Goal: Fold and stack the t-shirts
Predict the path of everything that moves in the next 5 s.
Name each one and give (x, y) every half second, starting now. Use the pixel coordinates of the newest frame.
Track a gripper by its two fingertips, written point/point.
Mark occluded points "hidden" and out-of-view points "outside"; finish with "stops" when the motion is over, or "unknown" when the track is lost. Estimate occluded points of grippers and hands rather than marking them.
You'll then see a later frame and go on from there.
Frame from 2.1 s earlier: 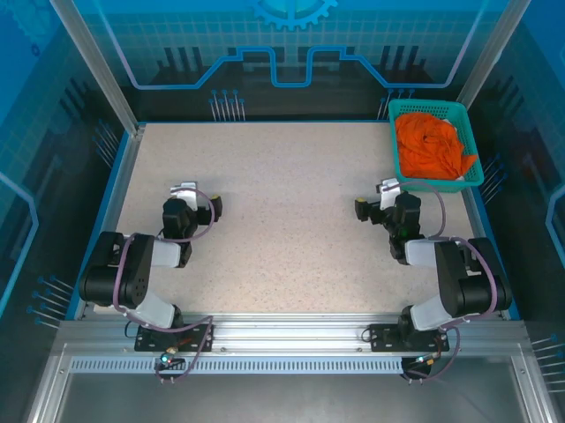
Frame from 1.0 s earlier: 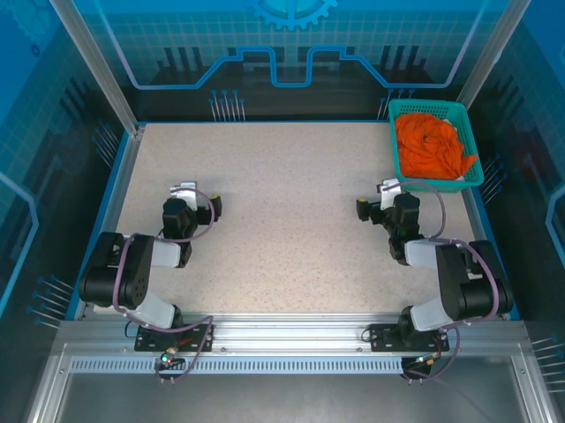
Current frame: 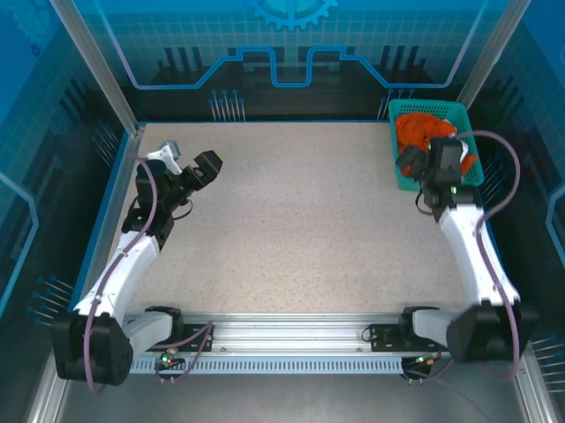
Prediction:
orange t-shirt: (431, 148) (431, 148) (416, 130) (401, 113) (387, 95) (322, 133) (300, 218) (299, 217) (299, 217) (300, 215) (298, 207)
robot's left gripper: (198, 169)/(218, 155) (220, 186)/(239, 172) (223, 188)/(243, 173) (224, 189)/(244, 174) (226, 189)/(246, 174) (200, 186)/(223, 170) (206, 191)/(230, 176) (241, 211)/(265, 200) (232, 253)/(250, 239) (241, 249)/(251, 242) (247, 217)/(247, 217)
robot's right gripper: (411, 156)/(439, 177) (423, 125)/(446, 144) (427, 141)/(435, 148) (433, 111)/(434, 112) (403, 38)/(404, 38) (334, 56)/(346, 56) (327, 168)/(357, 171) (329, 262)/(349, 265) (307, 272)/(325, 273) (316, 269)/(319, 269) (336, 240)/(336, 240)

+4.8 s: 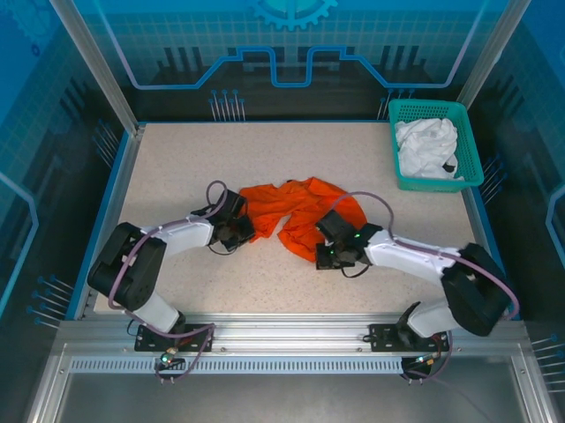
orange t-shirt: (302, 213) (293, 197) (289, 182) (284, 168) (281, 160) (281, 174) (282, 189) (282, 201) stops
robot's left gripper: (249, 236)/(250, 236) (215, 147)/(215, 147) (167, 118)/(168, 118) (196, 104)/(196, 104) (192, 86)/(192, 86) (203, 60)/(203, 60) (203, 210)/(217, 201) (241, 175)/(264, 166) (274, 163)/(298, 164) (286, 161)/(286, 161) (267, 146)/(276, 146)
robot's right gripper: (322, 261)/(322, 261) (367, 194)/(367, 194) (397, 161)/(398, 162) (389, 140)/(389, 140) (387, 133)/(387, 133) (381, 84)/(381, 84) (372, 175)/(373, 175) (350, 186)/(367, 191) (366, 220)/(381, 227) (371, 218)/(372, 219) (377, 201)/(377, 201)

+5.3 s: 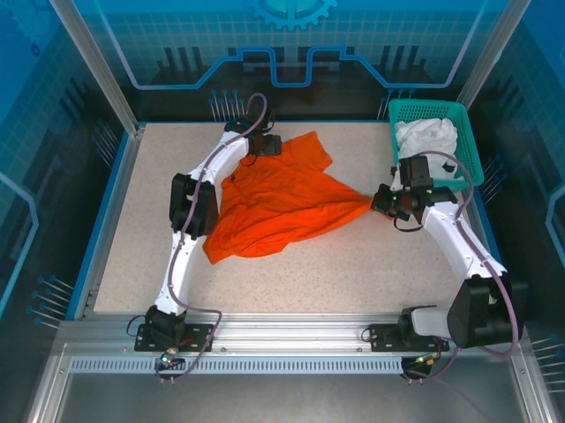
orange t-shirt: (279, 200) (279, 200) (279, 200) (279, 191) (278, 182) stops
robot's left gripper: (253, 151)/(273, 150) (238, 157)/(258, 157) (253, 160)/(254, 160) (231, 127)/(231, 127) (187, 125)/(213, 117) (206, 172)/(230, 160) (196, 227)/(210, 213) (203, 209)/(212, 200) (204, 209)/(211, 203) (205, 208)/(210, 204) (208, 204)/(208, 204)
robot's right gripper: (375, 204)/(375, 204) (375, 204)/(375, 204) (374, 202)/(374, 202) (385, 178)/(385, 178) (344, 135)/(360, 140) (354, 202)/(370, 209) (339, 221)/(350, 228) (339, 222)/(350, 228) (343, 221)/(352, 226) (343, 222)/(352, 227) (339, 225)/(348, 230)

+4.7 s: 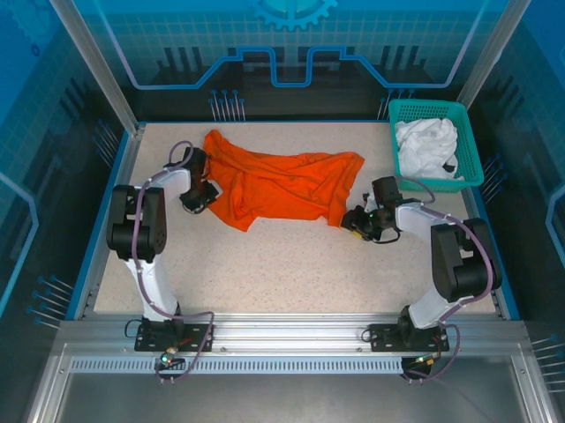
orange t-shirt: (278, 182) (278, 182) (278, 182) (279, 180) (283, 188) (290, 216) (290, 226) (293, 234) stops
robot's left gripper: (205, 207)/(209, 204) (208, 204)/(208, 203) (213, 201)/(213, 201) (212, 193)/(212, 193) (193, 173)/(194, 172) (193, 231)/(194, 231) (197, 245)/(197, 245) (203, 247)/(204, 247) (206, 243)/(206, 243) stops
robot's right gripper: (342, 226)/(351, 232) (338, 225)/(347, 230) (338, 223)/(343, 226) (341, 224)/(341, 225) (364, 203)/(364, 203) (375, 244)/(375, 244) (371, 257)/(373, 258) (359, 256)/(371, 262) (366, 289)/(370, 291) (362, 294)/(370, 298) (360, 293)/(366, 296)

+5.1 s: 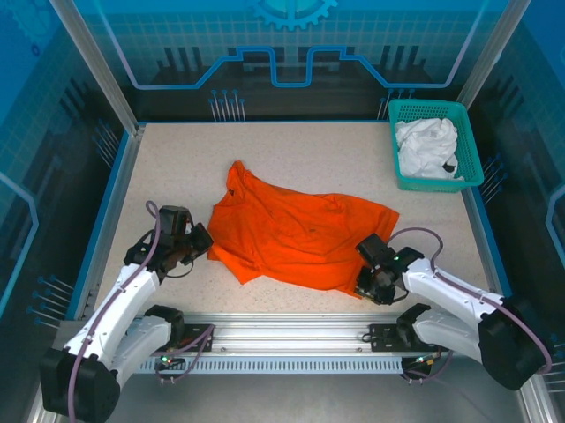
orange t-shirt: (293, 234) (293, 234) (294, 231) (293, 214) (290, 163) (259, 129) (272, 189) (287, 224) (288, 225) (286, 218) (285, 211)
robot's left gripper: (208, 240)/(209, 240) (209, 240)/(209, 239) (208, 230)/(208, 230) (207, 179)/(207, 179) (210, 79)/(210, 79) (170, 51)/(170, 51) (208, 216)/(210, 216) (190, 210)/(207, 199) (225, 182)/(239, 175) (231, 173)/(240, 169) (227, 153)/(238, 146)
robot's right gripper: (360, 293)/(366, 296) (364, 294)/(364, 294) (364, 266)/(365, 266) (371, 217)/(372, 217) (355, 111)/(356, 111) (375, 91)/(375, 91) (381, 227)/(381, 228) (387, 231)/(402, 244) (341, 196)/(356, 200) (326, 175)/(338, 179) (323, 155)/(336, 163)

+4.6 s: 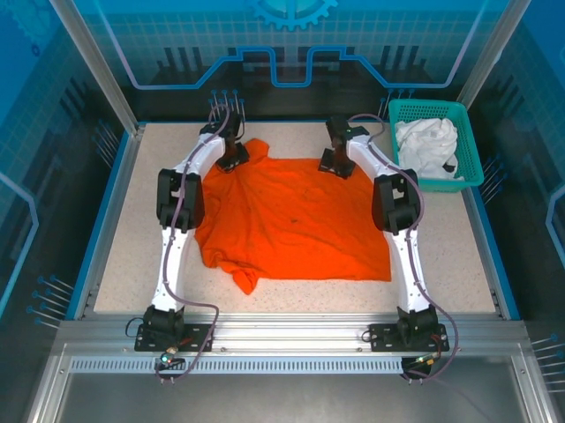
orange t-shirt: (286, 217) (284, 209) (282, 202) stops
robot's left gripper: (232, 168)/(240, 164) (225, 152)/(240, 143) (214, 161)/(234, 148) (233, 253)/(252, 243) (243, 245)/(257, 237) (244, 247)/(259, 239) (239, 247)/(255, 237) (241, 253)/(253, 245) (244, 249)/(251, 245) (245, 245)/(246, 245) (215, 263)/(215, 263)
robot's right gripper: (324, 172)/(336, 176) (322, 153)/(337, 161) (331, 169)/(350, 178) (367, 249)/(385, 260) (368, 252)/(385, 263) (368, 252)/(385, 262) (367, 251)/(384, 261) (366, 249)/(383, 259) (368, 248)/(384, 258) (375, 250)/(392, 262) (373, 256)/(383, 263)

